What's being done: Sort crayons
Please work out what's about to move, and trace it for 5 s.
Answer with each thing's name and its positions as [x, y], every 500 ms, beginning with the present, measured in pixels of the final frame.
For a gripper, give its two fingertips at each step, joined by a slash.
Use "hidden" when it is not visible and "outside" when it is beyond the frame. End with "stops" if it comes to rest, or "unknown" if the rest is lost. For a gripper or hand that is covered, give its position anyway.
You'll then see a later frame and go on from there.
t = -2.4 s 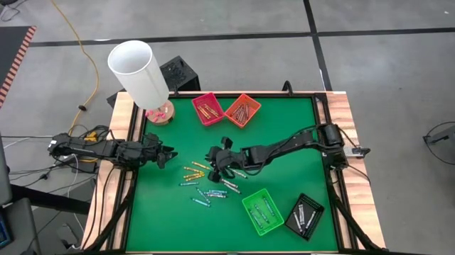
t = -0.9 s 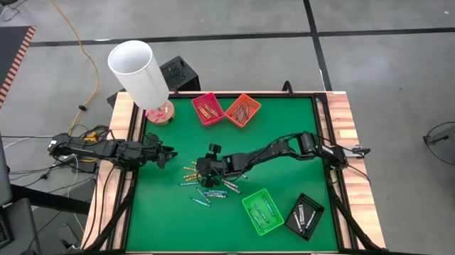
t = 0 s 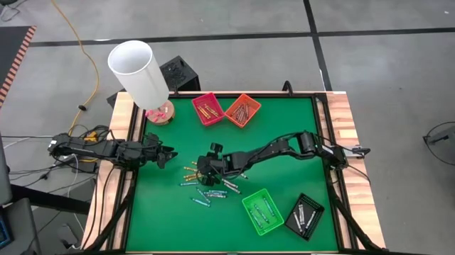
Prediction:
orange crayon: [201, 166] [201, 166] [201, 166] [200, 165] [194, 149] [198, 134] [202, 120] [205, 112] [205, 113] [205, 113] hidden
robot's right gripper: [201, 166]/[203, 159] [202, 167]/[204, 160] [203, 166]/[203, 163] [201, 164]/[201, 164] [194, 148]/[194, 148] [197, 119]/[197, 119] [208, 105]/[208, 105] [211, 108]/[212, 107] [211, 108]/[212, 107] [211, 108]/[213, 106] [193, 127]/[194, 124]

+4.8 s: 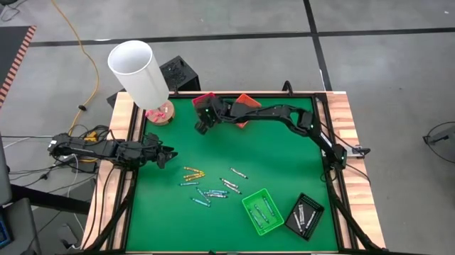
orange crayon: [193, 170] [193, 170] [193, 170] [193, 170] [193, 170] [193, 170] [193, 170] [193, 171] [192, 169] [192, 162] [194, 149]
robot's right gripper: [200, 116]/[202, 114] [187, 154]/[188, 151] [188, 166]/[188, 162] [189, 169]/[189, 166] [189, 170]/[189, 167] [189, 172]/[190, 165] [190, 172]/[190, 164] [193, 173]/[194, 165] [194, 169]/[194, 168] [192, 165]/[192, 165] [191, 147]/[191, 147]

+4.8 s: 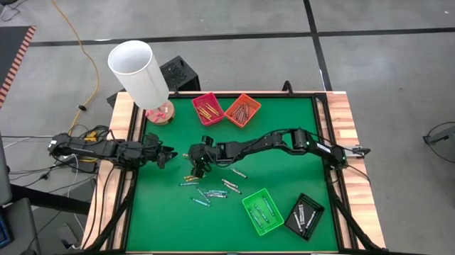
orange crayon: [192, 157] [197, 141] [202, 125] [206, 112] stops
robot's right gripper: [191, 157]/[191, 157] [195, 127]/[195, 127] [207, 104]/[207, 104] [208, 106]/[210, 105] [200, 116]/[203, 113] [189, 150]/[190, 146] [185, 171]/[185, 166] [186, 177]/[185, 172] [189, 178]/[189, 173] [191, 172]/[192, 170] [191, 170]/[191, 170]

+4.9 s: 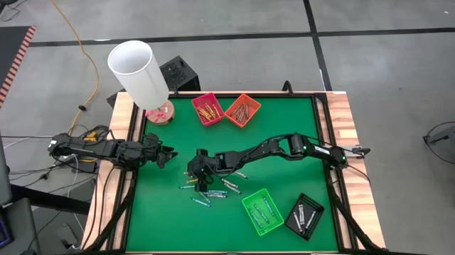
orange crayon: [193, 174] [193, 166] [190, 147] [195, 117] [201, 115] [207, 113] [213, 110] stops
robot's right gripper: [191, 171]/[191, 170] [190, 165]/[190, 165] [187, 147]/[187, 147] [191, 116]/[191, 116] [208, 104]/[208, 104] [209, 106]/[211, 103] [190, 132]/[191, 129] [184, 172]/[184, 168] [180, 180]/[179, 176] [183, 181]/[182, 178] [190, 180]/[189, 177]

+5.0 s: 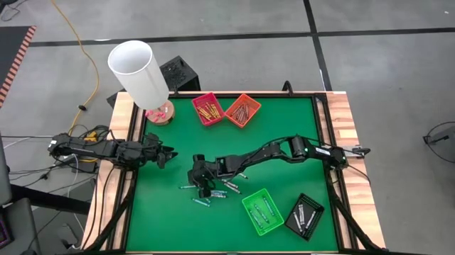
orange crayon: hidden [196, 179] [197, 176] [198, 170] [196, 144] hidden hidden hidden [208, 110] stops
robot's right gripper: [190, 180]/[189, 177] [191, 179]/[190, 176] [195, 176]/[195, 174] [193, 166]/[193, 166] [191, 141]/[191, 141] [202, 107]/[202, 107] [206, 100]/[208, 99] [206, 113]/[207, 112] [233, 141]/[234, 139] [247, 167]/[248, 164] [237, 171]/[241, 162]

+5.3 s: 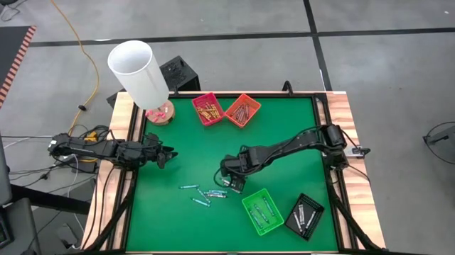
gray crayon: hidden hidden hidden hidden [279, 172] hidden hidden hidden hidden hidden [299, 219]
robot's right gripper: [234, 174]/[237, 165] [238, 176]/[241, 168] [243, 171]/[243, 171] [244, 168]/[244, 168] [276, 168]/[276, 168] [295, 186]/[295, 186] [302, 208]/[302, 208] [306, 220]/[306, 220] [304, 219]/[308, 218] [277, 206]/[280, 203] [243, 182]/[245, 178]

